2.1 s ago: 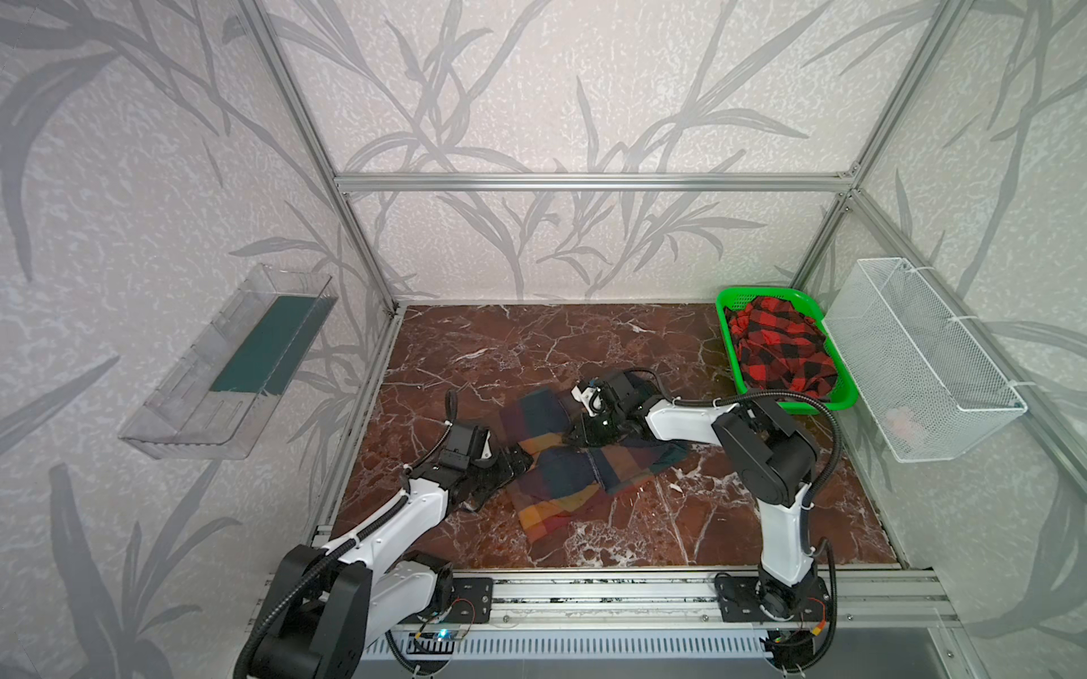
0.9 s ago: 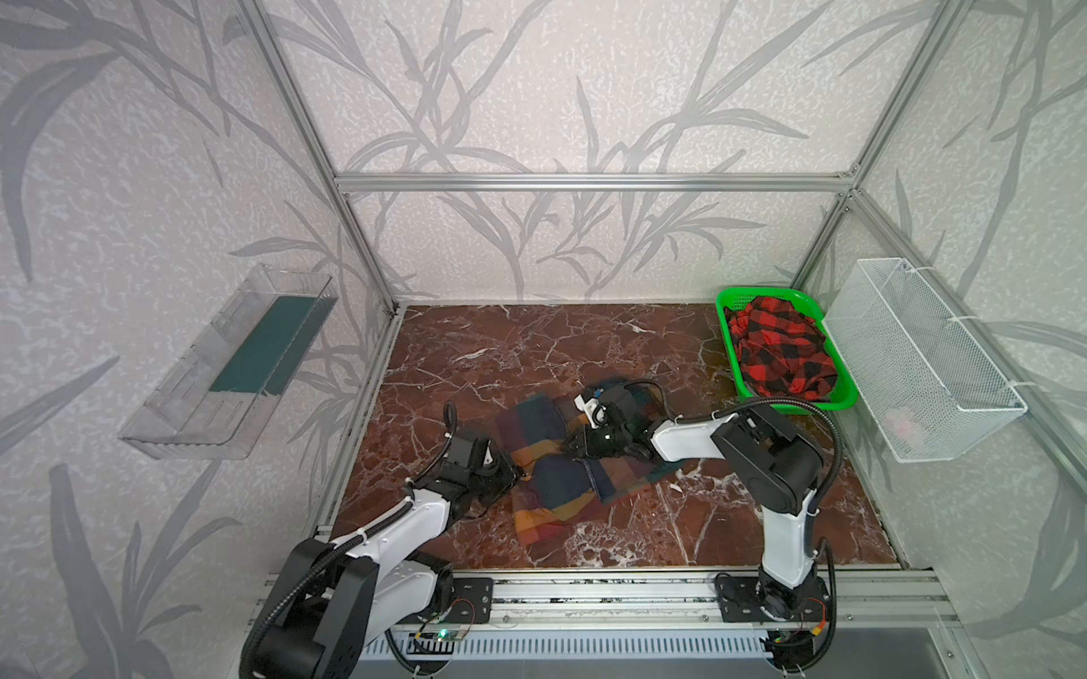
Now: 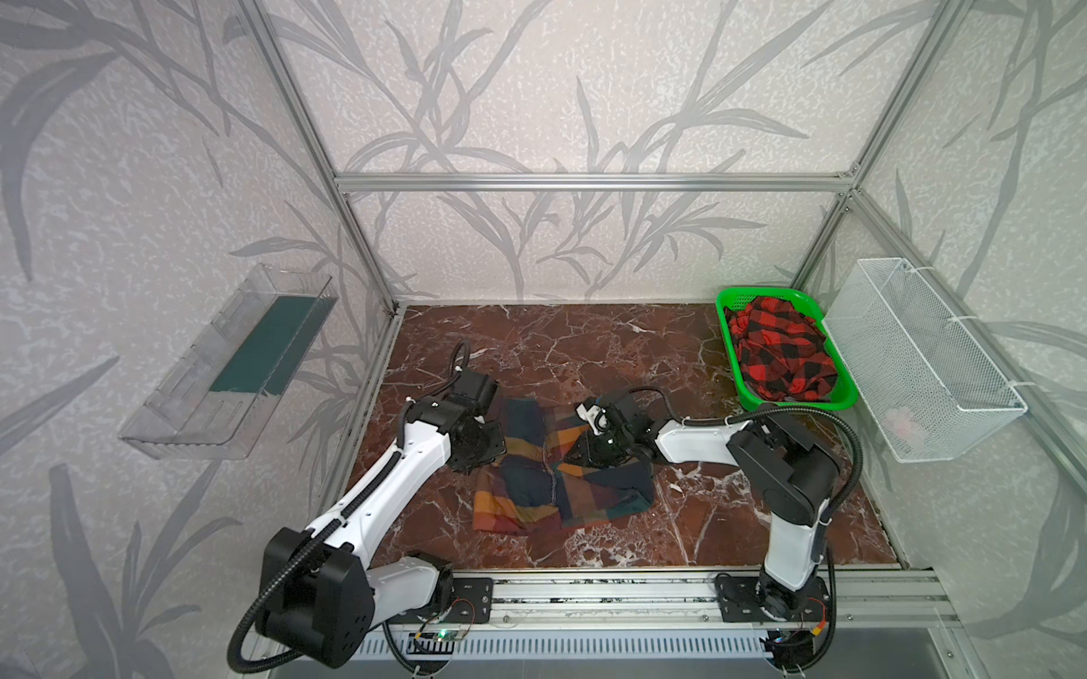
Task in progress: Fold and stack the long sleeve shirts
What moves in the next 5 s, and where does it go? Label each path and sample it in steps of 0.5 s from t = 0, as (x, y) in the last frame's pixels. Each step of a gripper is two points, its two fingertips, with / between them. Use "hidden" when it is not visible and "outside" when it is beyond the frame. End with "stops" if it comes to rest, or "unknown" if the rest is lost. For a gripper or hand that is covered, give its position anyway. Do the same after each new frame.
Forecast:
multicolor plaid shirt: (557, 470) (545, 477) (543, 489) (542, 491) (542, 492) (550, 493) (560, 494) (567, 490) (570, 487) stops
left gripper: (501, 457)/(494, 450) (516, 450)/(506, 446) (533, 436)/(523, 435) (547, 436)/(537, 435) (555, 439)/(545, 437) (560, 443)/(550, 440) (564, 447)/(554, 444) (562, 445)/(552, 442) (571, 444)/(561, 441) (599, 456)/(589, 453) (622, 474)/(611, 470)
right gripper: (566, 462)/(569, 452) (540, 465)/(543, 455) (527, 470)/(530, 460) (537, 474)/(538, 463) (540, 474)/(541, 463) (557, 471)/(559, 460) (579, 467)/(581, 455) (610, 453)/(612, 442) (637, 463)/(640, 452) (641, 484)/(645, 474) (638, 487)/(643, 477)

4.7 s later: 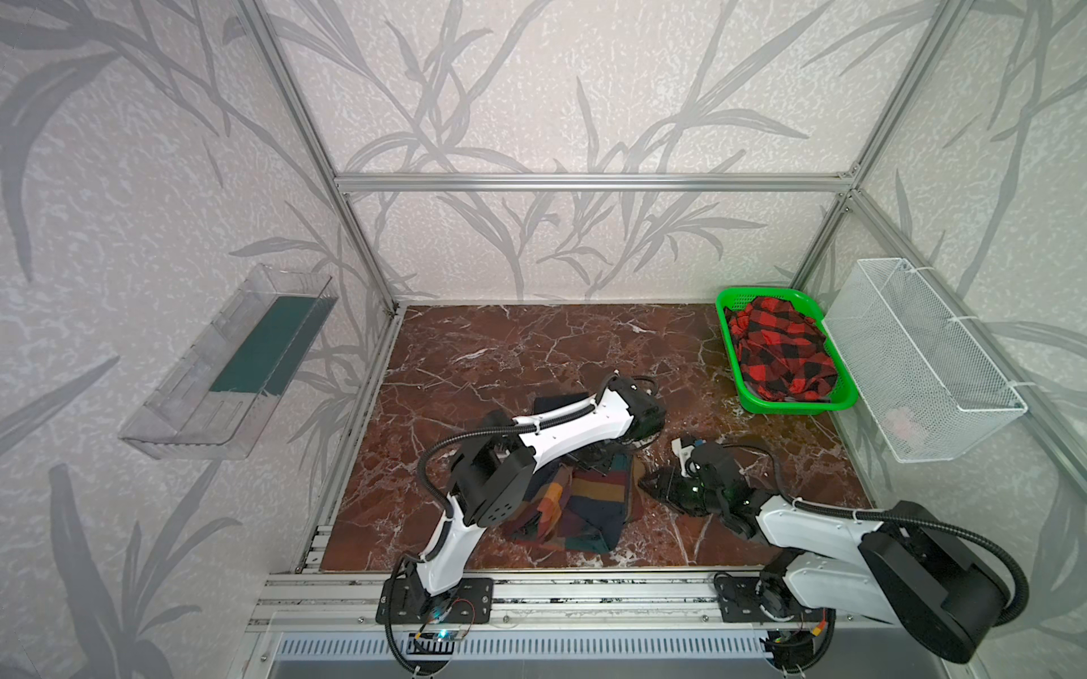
left gripper: (611, 463)/(601, 460) (628, 480)/(618, 477) (635, 487)/(625, 484) (649, 477)/(635, 472) (615, 416)/(588, 411) (566, 450)/(543, 445) (559, 470)/(537, 467) (584, 492)/(563, 486) (598, 522)/(587, 514) (605, 558)/(610, 548) (602, 560)/(609, 549)
right gripper: (639, 487)/(644, 477) (637, 487)/(642, 477) (639, 489)/(644, 479) (644, 487)/(649, 475) (640, 458)/(645, 438) (628, 453)/(632, 438) (618, 431)/(620, 416) (621, 435)/(622, 420) (622, 445)/(623, 429) (622, 458)/(623, 443) (611, 440)/(613, 426)

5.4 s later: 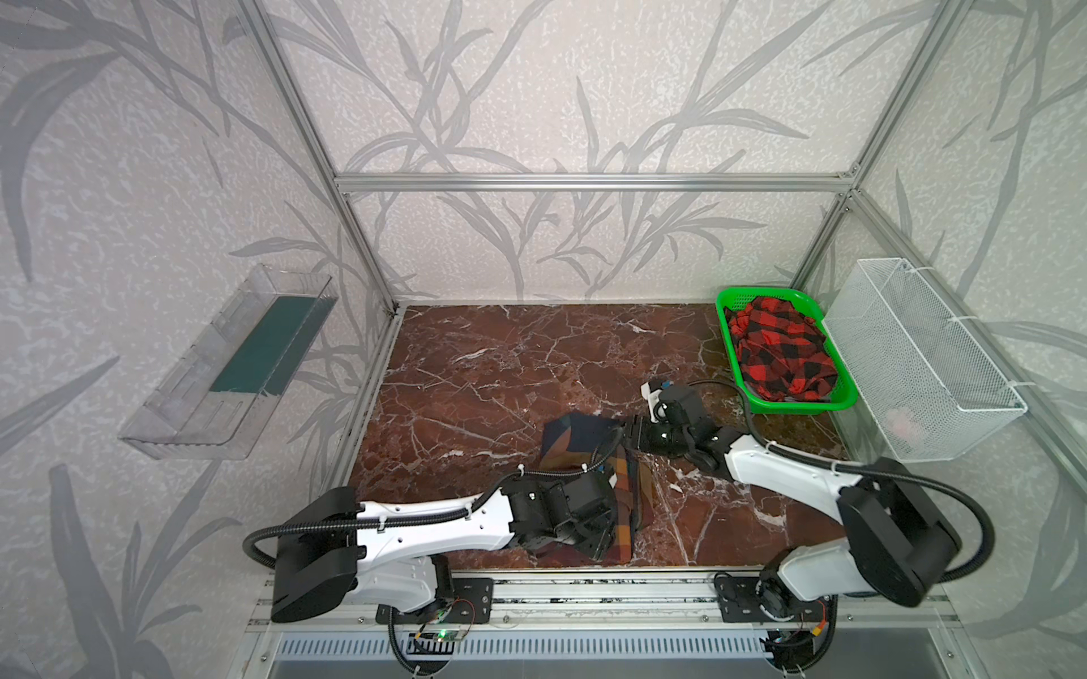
multicolor plaid shirt: (584, 489) (583, 491) (591, 493) (594, 494) (598, 496) (614, 487) (647, 465) (699, 447) (658, 460) (636, 468) (626, 473)
left gripper: (601, 555)/(608, 545) (589, 516)/(603, 496) (597, 522)/(609, 501) (600, 525)/(611, 502) (603, 526)/(615, 504) (598, 515)/(610, 491) (588, 487)/(599, 458) (565, 471)/(576, 436) (526, 473)/(531, 435) (509, 474)/(512, 435) (508, 474)/(511, 435)
right gripper: (622, 445)/(623, 429) (645, 489)/(647, 472) (640, 491)/(642, 478) (642, 492)/(644, 480) (639, 492)/(640, 480) (650, 485)/(652, 473) (680, 465)/(681, 453) (688, 441)/(690, 429) (575, 448)/(577, 434) (570, 457)/(570, 437) (636, 465)/(633, 439)

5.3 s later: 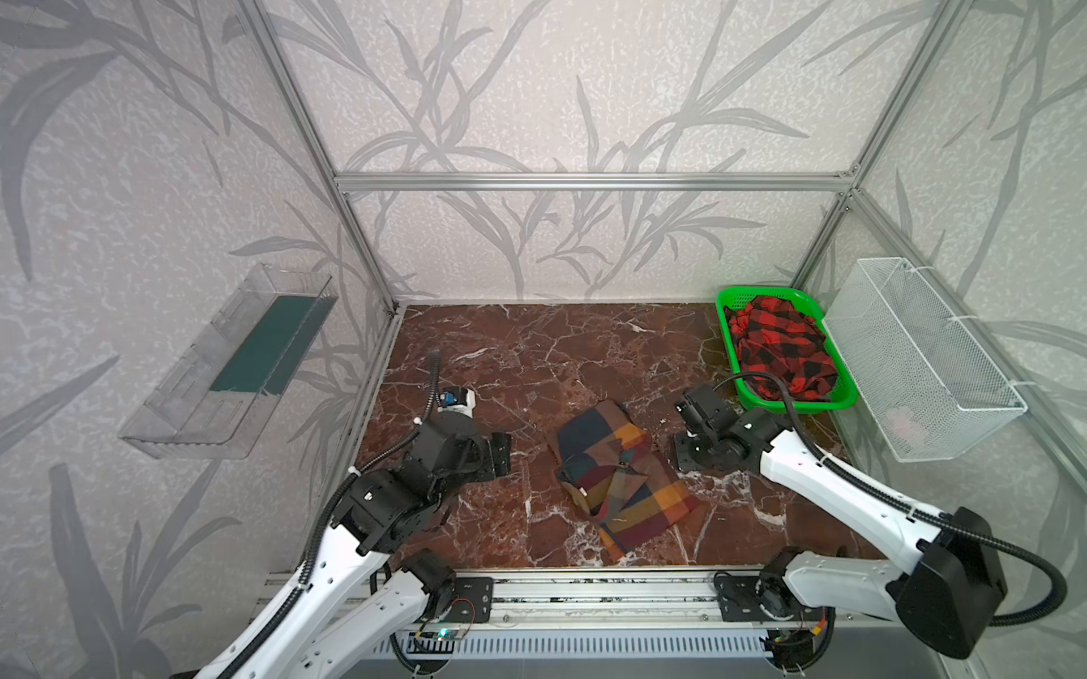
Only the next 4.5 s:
multicolor plaid shirt: (620, 475) (599, 477) (547, 468) (508, 453) (510, 456) (477, 480) (486, 476) stops
left gripper: (508, 474)/(510, 435) (514, 474)/(515, 436) (512, 470)/(510, 436) (507, 466)/(504, 439) (503, 467)/(499, 445) (487, 426)/(483, 398) (476, 415)/(467, 392) (476, 415)/(465, 394) stops
right gripper: (676, 470)/(671, 440) (645, 501)/(641, 478) (581, 492)/(577, 471) (539, 454)/(538, 436) (554, 447)/(554, 431) (539, 459)/(538, 439) (635, 410)/(627, 379) (670, 411)/(664, 381) (691, 424)/(687, 398) (703, 431)/(701, 409)

